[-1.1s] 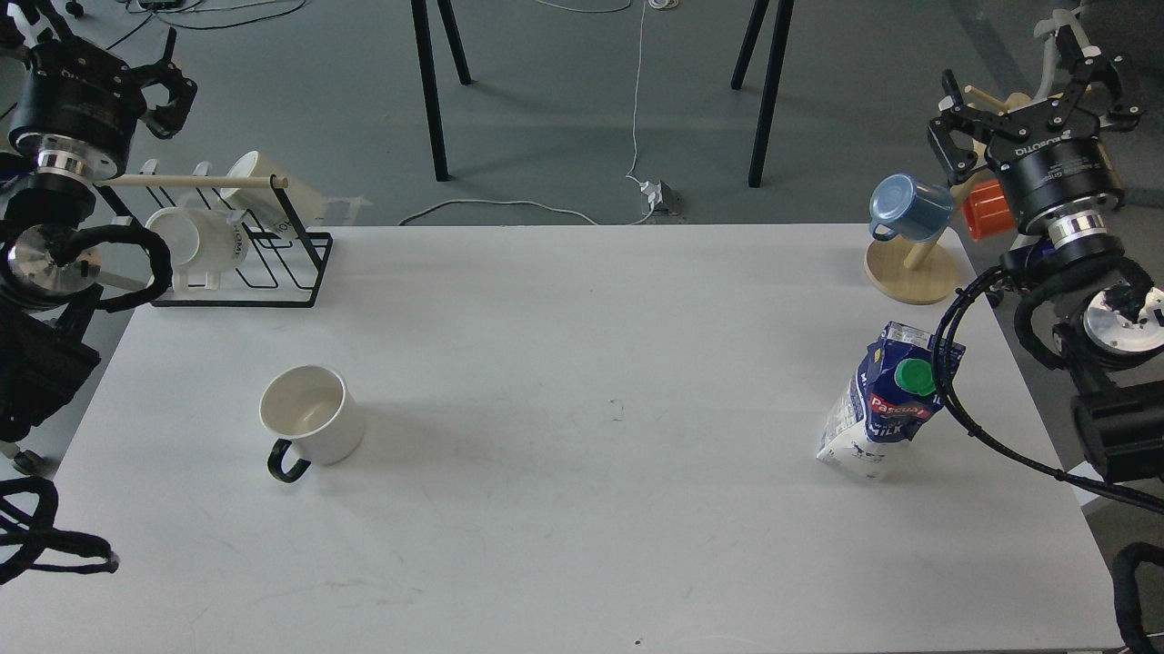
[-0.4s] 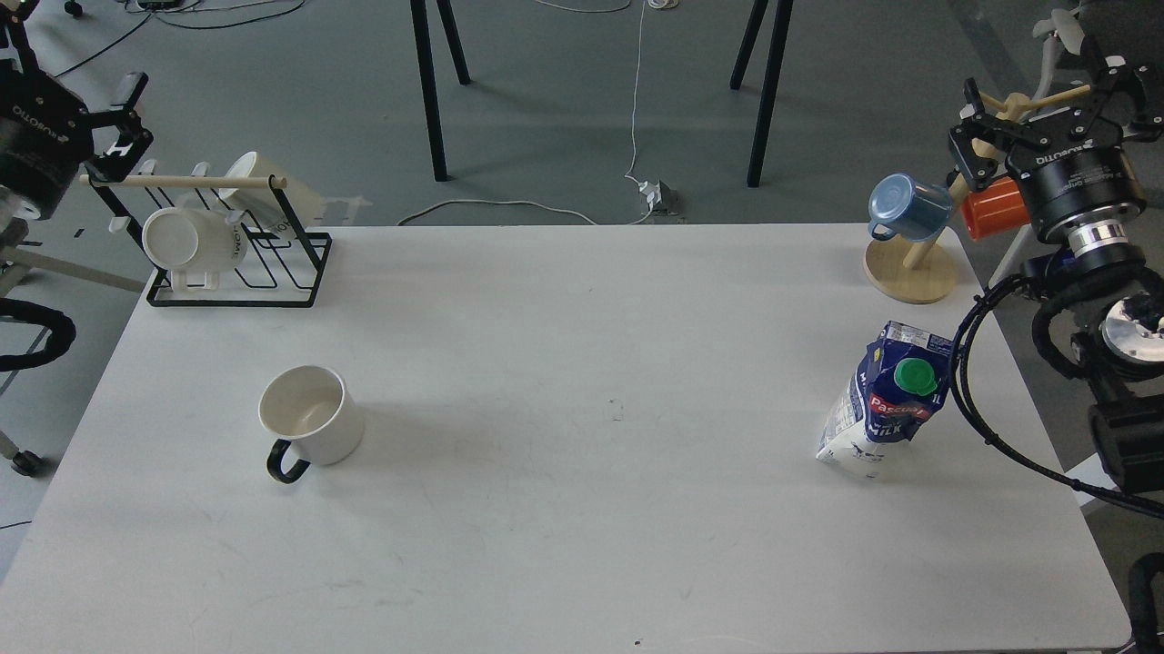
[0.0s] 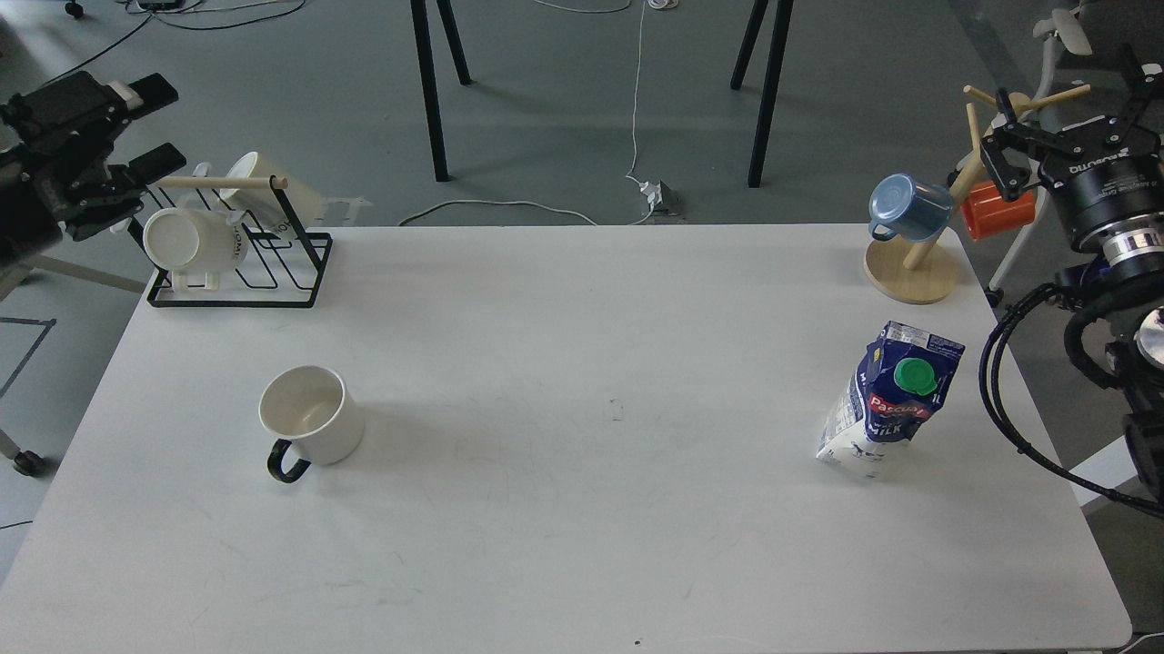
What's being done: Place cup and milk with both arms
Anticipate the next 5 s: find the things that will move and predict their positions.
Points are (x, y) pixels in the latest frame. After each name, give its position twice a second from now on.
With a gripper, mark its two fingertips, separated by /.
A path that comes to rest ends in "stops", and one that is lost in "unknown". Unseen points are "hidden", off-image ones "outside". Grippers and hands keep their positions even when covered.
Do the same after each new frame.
white mug with black handle: (311, 420) (311, 420) (311, 420) (416, 417) (563, 414) (639, 432) stops
robot's left gripper: (164, 96)/(169, 153) (280, 332)/(237, 312) (279, 391)/(261, 380) (304, 386)/(301, 383) (541, 321)/(538, 317) (640, 390)/(634, 382) (632, 403)/(604, 371) (618, 197)/(570, 203) outside/(352, 31) (154, 27)/(243, 90) (157, 40)/(244, 103)
robot's right gripper: (1111, 51)/(1001, 90) (1135, 44)/(1021, 83) (1138, 43)/(1024, 83) (1141, 45)/(1026, 85) outside outside outside outside/(1051, 53) (1137, 259)/(1029, 287) (1003, 465)/(916, 480) (939, 464)/(857, 477)

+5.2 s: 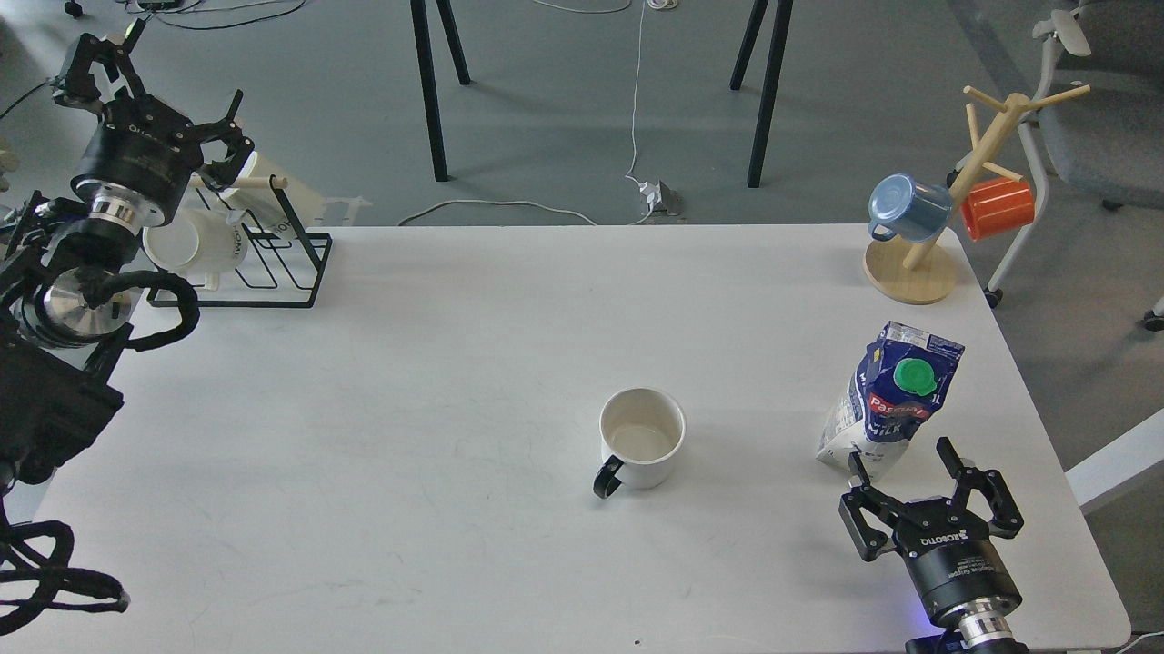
white mug with black handle: (640, 440) (640, 440) (640, 440) (640, 440) (640, 440) (640, 440) (627, 443) (617, 445) stops
blue and white milk carton with green cap: (888, 400) (888, 400) (894, 400) (895, 398) (852, 400) (774, 410) (726, 427) (716, 438) stops
robot's left gripper: (157, 40)/(243, 103) (136, 35)/(224, 99) (127, 42)/(215, 106) (122, 52)/(209, 116) (112, 59)/(199, 122) (111, 61)/(198, 123) (110, 67)/(196, 129) (111, 68)/(197, 130) (109, 68)/(195, 129) (108, 69)/(195, 130) (140, 77)/(224, 136)
robot's right gripper: (932, 442)/(852, 455) (946, 410)/(864, 421) (962, 399)/(879, 408) (925, 376)/(883, 383) (904, 372)/(871, 378) (796, 391)/(764, 401) (737, 399)/(696, 416) (754, 410)/(689, 436) (788, 447)/(713, 477) (885, 445)/(804, 482) (1134, 133)/(1006, 173)

